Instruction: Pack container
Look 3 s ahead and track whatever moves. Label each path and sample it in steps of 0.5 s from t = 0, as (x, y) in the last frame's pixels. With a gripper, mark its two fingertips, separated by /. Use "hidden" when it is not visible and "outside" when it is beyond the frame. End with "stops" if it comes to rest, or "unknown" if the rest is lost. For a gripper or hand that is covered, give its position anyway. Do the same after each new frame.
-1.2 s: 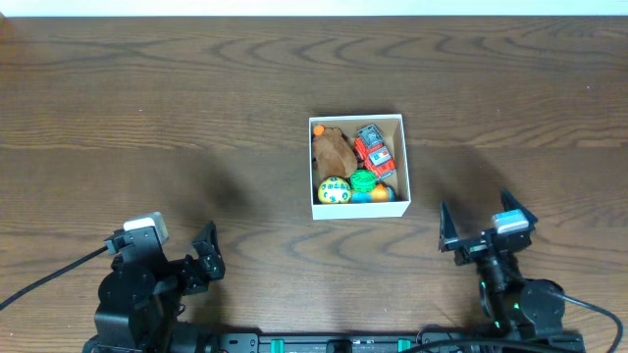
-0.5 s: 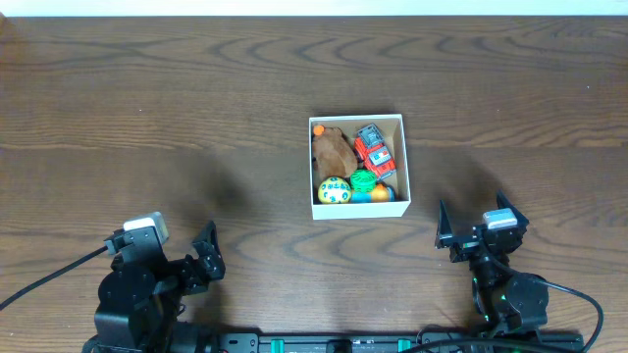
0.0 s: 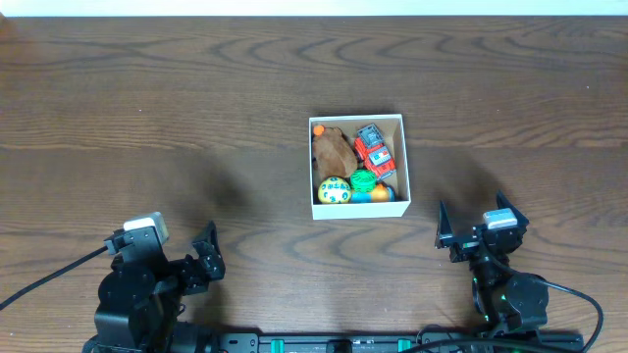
robot's left gripper: (157, 233)/(211, 225) (144, 238)/(198, 224) (149, 204)/(204, 199) (154, 202)/(208, 198) stops

